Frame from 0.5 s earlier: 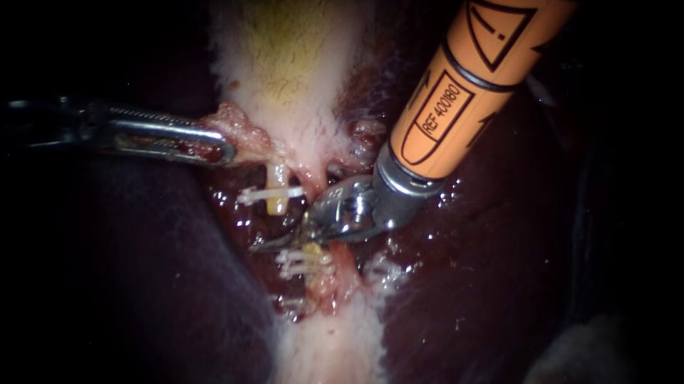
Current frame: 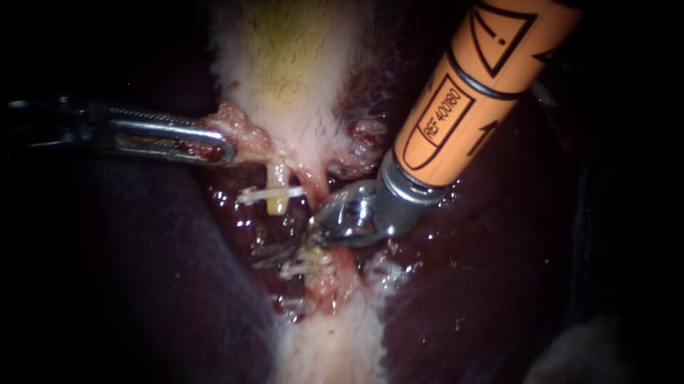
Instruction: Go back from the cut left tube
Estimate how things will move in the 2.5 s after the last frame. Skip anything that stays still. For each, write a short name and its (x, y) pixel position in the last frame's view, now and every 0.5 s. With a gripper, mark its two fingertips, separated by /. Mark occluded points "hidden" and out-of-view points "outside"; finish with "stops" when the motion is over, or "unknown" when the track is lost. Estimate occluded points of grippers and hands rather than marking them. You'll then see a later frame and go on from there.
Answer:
left gripper: (234, 150)/(228, 140) (234, 150)/(228, 140) (234, 149)/(227, 138) (239, 150)/(233, 139) (254, 153)/(248, 142) (269, 157)/(263, 145)
right gripper: (258, 242)/(252, 267) (262, 237)/(258, 282) (332, 224)/(332, 277) (399, 209)/(403, 268) (412, 202)/(416, 262) (425, 195)/(429, 255)

